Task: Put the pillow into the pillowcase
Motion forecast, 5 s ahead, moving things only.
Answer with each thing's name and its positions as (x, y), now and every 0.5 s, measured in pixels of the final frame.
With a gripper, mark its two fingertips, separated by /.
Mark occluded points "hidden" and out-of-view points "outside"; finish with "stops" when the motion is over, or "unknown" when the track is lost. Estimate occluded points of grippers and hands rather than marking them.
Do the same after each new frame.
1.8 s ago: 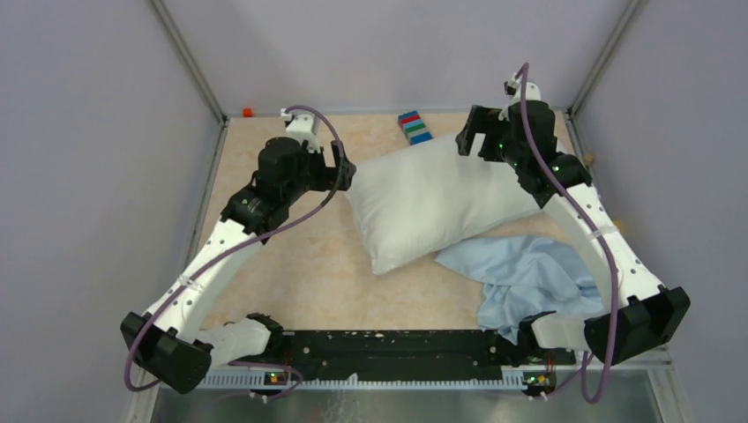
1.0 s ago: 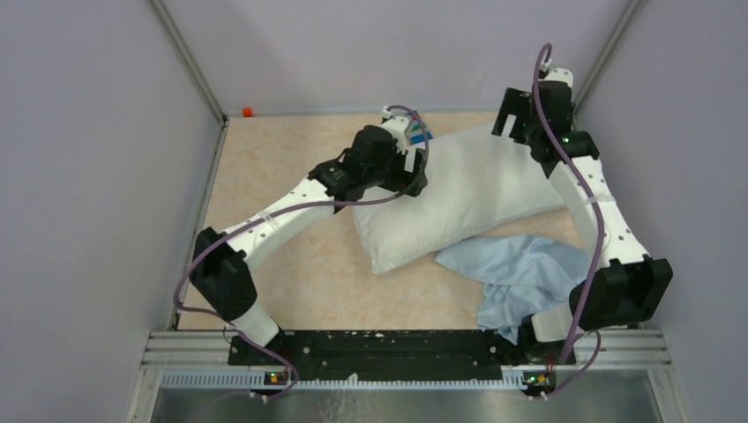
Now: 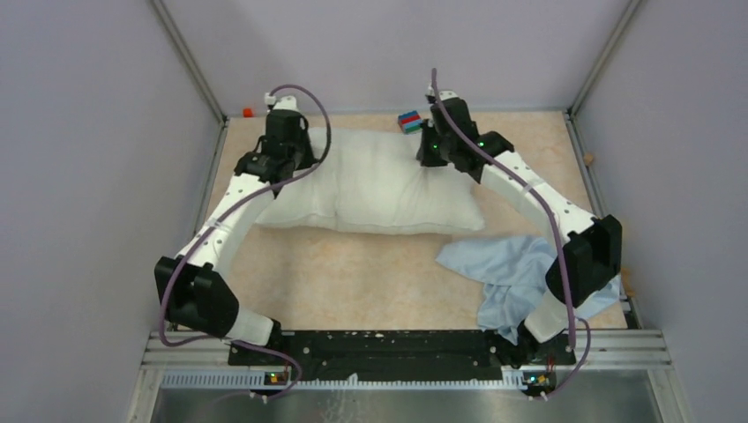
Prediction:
white pillow: (363, 182) (295, 182) stops
light blue pillowcase: (532, 279) (532, 279) (532, 279) (532, 279) (518, 265) (501, 247) (484, 229) (457, 194) (458, 193) (465, 195) (456, 188)
robot's left gripper: (307, 154)/(307, 154) (265, 156)/(292, 143) (339, 153)/(370, 154) (425, 228)/(451, 243) (445, 249)/(466, 261) (450, 252)/(450, 252) (416, 206)/(416, 206) (396, 171)/(420, 180) (414, 160)/(440, 181) (430, 155)/(430, 155) (407, 139)/(407, 139)
robot's right gripper: (420, 155)/(421, 155) (342, 143)/(343, 143) (382, 121)/(408, 121) (469, 184)/(500, 190) (505, 229)/(541, 244) (517, 263)/(522, 266) (487, 173)/(488, 173) (482, 101)/(483, 101) (470, 108)/(471, 108) (477, 113)/(478, 113) (491, 102)/(492, 102)

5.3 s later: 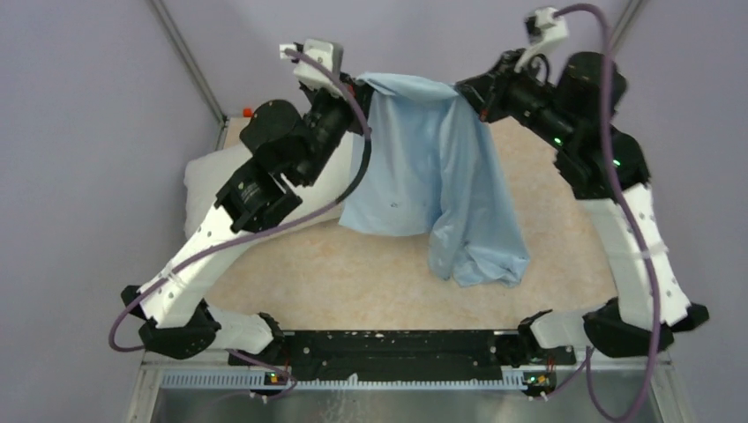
light blue pillowcase: (435, 176) (411, 184) (386, 194) (382, 196) (392, 190) (408, 180) (423, 171) (438, 162) (444, 162) (442, 168) (444, 169)
robot's left gripper: (370, 77)/(370, 77) (290, 125)/(290, 125) (298, 119)/(298, 119) (299, 119)/(299, 119) (298, 114)/(298, 114) (338, 103)/(338, 103) (515, 219)/(515, 219) (412, 179)/(438, 197) (296, 129)/(338, 125) (342, 145)/(376, 148) (352, 142)/(385, 148)
robot's right gripper: (454, 84)/(454, 84) (397, 151)/(422, 146) (418, 258)/(443, 246) (429, 239)/(430, 238) (464, 138)/(465, 138) (536, 90)/(537, 90) outside (374, 87)/(374, 87) (329, 189)/(342, 184) (390, 157)/(414, 152) (437, 163)/(463, 166)

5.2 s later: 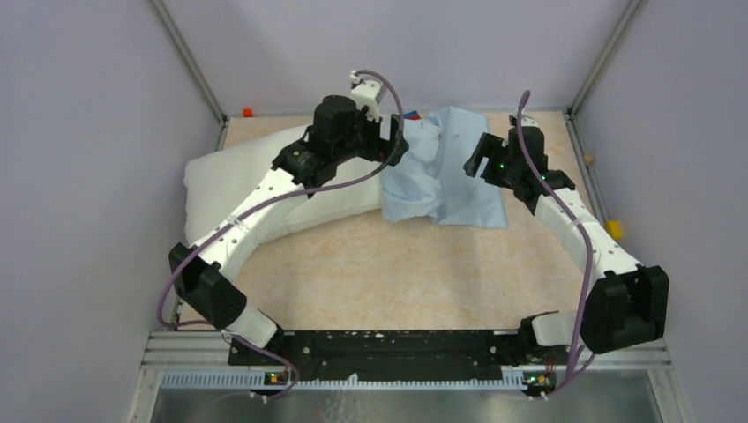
white pillow: (294, 182) (294, 182) (294, 182) (294, 182) (294, 182) (294, 182) (294, 182) (294, 182) (294, 182) (288, 178) (278, 171)
light blue pillowcase: (444, 169) (444, 169) (444, 169) (444, 169) (445, 171) (457, 180) (498, 211) (498, 225) (490, 235) stops
robot's left gripper: (374, 135)/(406, 146) (400, 158)/(429, 175) (397, 158)/(410, 165) (393, 155)/(407, 162) (388, 137)/(419, 152) (405, 149)/(405, 149) (433, 197)/(433, 197) (400, 252)/(417, 260) (375, 208)/(406, 218) (371, 136)/(402, 144) (367, 138)/(367, 138)
robot's right gripper: (466, 166)/(492, 174) (474, 187)/(499, 196) (473, 196)/(497, 204) (472, 202)/(496, 209) (483, 203)/(485, 203) (515, 202)/(515, 202) (594, 207)/(596, 208) (569, 206)/(591, 216) (467, 176)/(489, 181) (444, 200)/(461, 204) (445, 204)/(446, 204)

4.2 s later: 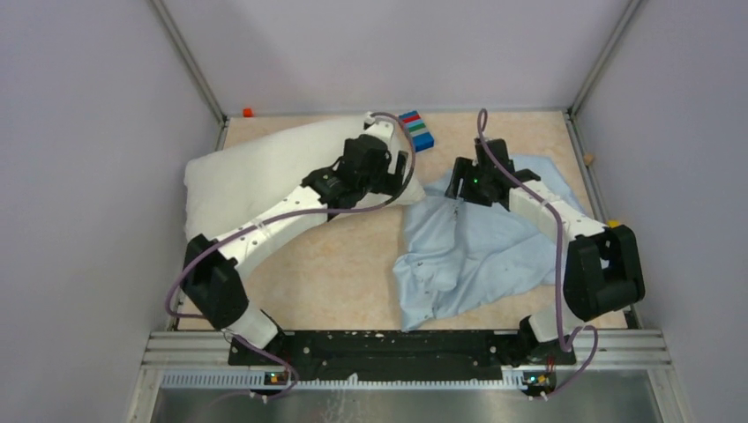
white pillow: (294, 182) (284, 175) (274, 169) (275, 172) (276, 174) (276, 174) (277, 175) (280, 181) (283, 189) (286, 198) (281, 220)
robot's left gripper: (364, 171)/(397, 179) (369, 147)/(384, 152) (345, 120)/(345, 120) (300, 120)/(300, 120) (310, 127)/(310, 127) (310, 126)/(310, 126) (310, 127)/(310, 127) (312, 129)/(312, 129) (313, 134)/(313, 134) (332, 162)/(332, 162) (344, 211)/(344, 211)
robot's right gripper: (448, 194)/(468, 198) (449, 205)/(455, 207) (430, 187)/(430, 187) (366, 163)/(379, 168) (387, 169)/(400, 172) (389, 234)/(407, 233) (380, 244)/(382, 244) (345, 245)/(358, 245) (370, 213)/(388, 213) (398, 226)/(411, 225) (413, 213)/(413, 213)

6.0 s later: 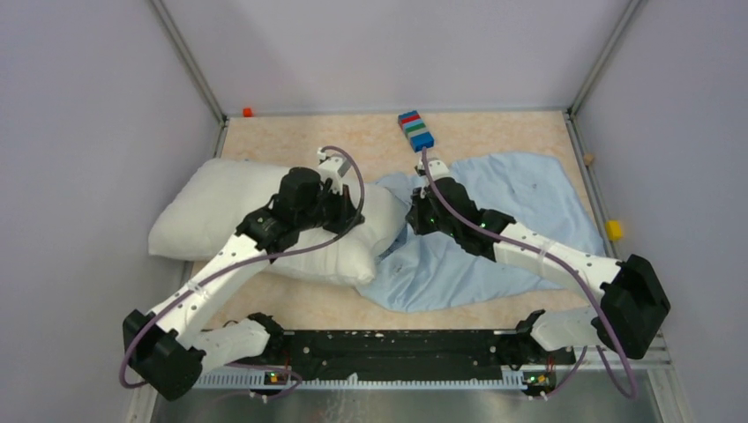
white pillow: (276, 221) (283, 213) (288, 210) (288, 213) (289, 214) (289, 212) (289, 210) (289, 210) (289, 210) (291, 212) (293, 217)
robot's left gripper: (361, 217)/(361, 217) (373, 189)/(373, 189) (378, 193)/(393, 195) (362, 200)/(391, 217) (364, 228)/(381, 237) (373, 221)/(373, 221) (374, 217)/(374, 217) (375, 218)/(375, 218) (375, 219)/(375, 219) (379, 212)/(379, 212) (393, 230)/(393, 230)
robot's right gripper: (407, 217)/(407, 217) (403, 223)/(404, 223) (405, 223)/(406, 223) (408, 227)/(420, 225) (420, 247)/(437, 244) (428, 252)/(433, 251) (421, 244)/(431, 244) (420, 249)/(429, 251) (420, 250)/(425, 252) (408, 261)/(409, 261) (396, 239)/(397, 238)

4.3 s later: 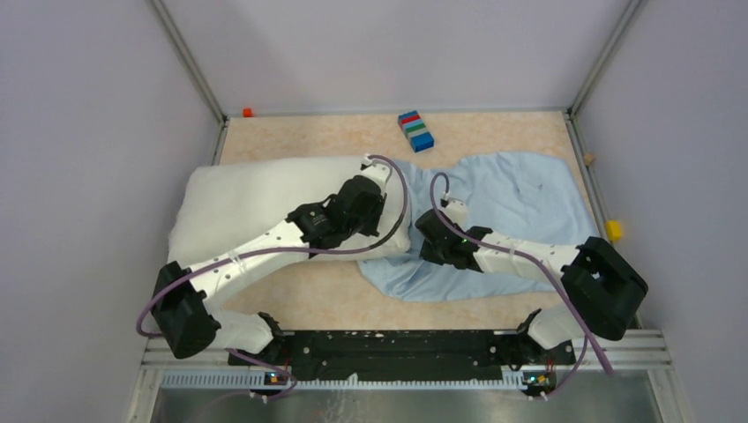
white pillow: (289, 210) (294, 214) (291, 223) (290, 222) (290, 220) (292, 217) (291, 221) (291, 225) (292, 225) (307, 232) (323, 235)
light blue pillowcase: (485, 227) (490, 224) (492, 225) (492, 226) (491, 227) (491, 227) (485, 234) (480, 238) (480, 238) (493, 220) (507, 207)
robot's left gripper: (376, 217)/(376, 217) (388, 220)/(388, 220) (392, 244)/(392, 244) (371, 235)/(381, 236) (339, 182)/(371, 183) (347, 183)/(354, 183) (363, 198)/(363, 198) (361, 201)/(367, 200) (302, 188)/(337, 185) (324, 215)/(325, 215) (361, 211)/(361, 211)
robot's right gripper: (423, 252)/(424, 252) (404, 247)/(404, 246) (382, 240)/(383, 240) (382, 211)/(395, 206) (387, 186)/(404, 183) (398, 184)/(400, 183) (358, 178)/(359, 178) (369, 197)/(378, 196) (380, 192)/(401, 189) (393, 202)/(414, 200) (388, 163)/(411, 160)

